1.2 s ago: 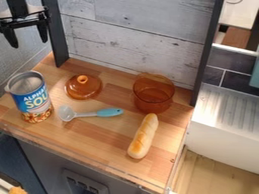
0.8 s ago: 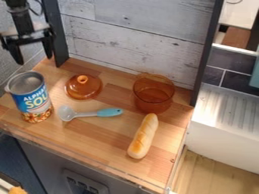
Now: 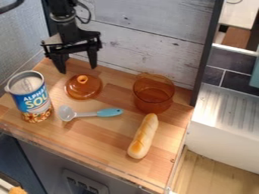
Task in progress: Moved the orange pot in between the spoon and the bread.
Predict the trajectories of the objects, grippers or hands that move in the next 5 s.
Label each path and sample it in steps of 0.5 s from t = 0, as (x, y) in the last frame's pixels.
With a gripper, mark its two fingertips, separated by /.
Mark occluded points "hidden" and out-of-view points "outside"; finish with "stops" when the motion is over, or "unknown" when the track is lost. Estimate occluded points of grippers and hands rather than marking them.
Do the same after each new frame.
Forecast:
translucent orange pot: (153, 94) (153, 94) (153, 94) (153, 94) (153, 94) (146, 86) (139, 79) (124, 87) (109, 106) (104, 121) (102, 128)
black robot gripper: (64, 73)/(93, 68) (94, 80)/(124, 75) (114, 91)/(142, 87) (120, 101)/(147, 97) (130, 107)/(142, 105) (123, 99)/(133, 98) (116, 92)/(123, 90) (100, 101)/(107, 99) (83, 119)/(90, 117) (78, 131)/(86, 129) (76, 137)/(87, 136)

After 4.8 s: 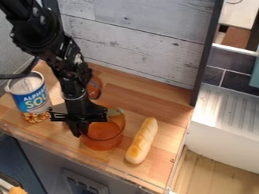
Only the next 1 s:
black robot gripper: (77, 137)/(85, 135) (75, 138)/(89, 137) (69, 129)/(99, 128)

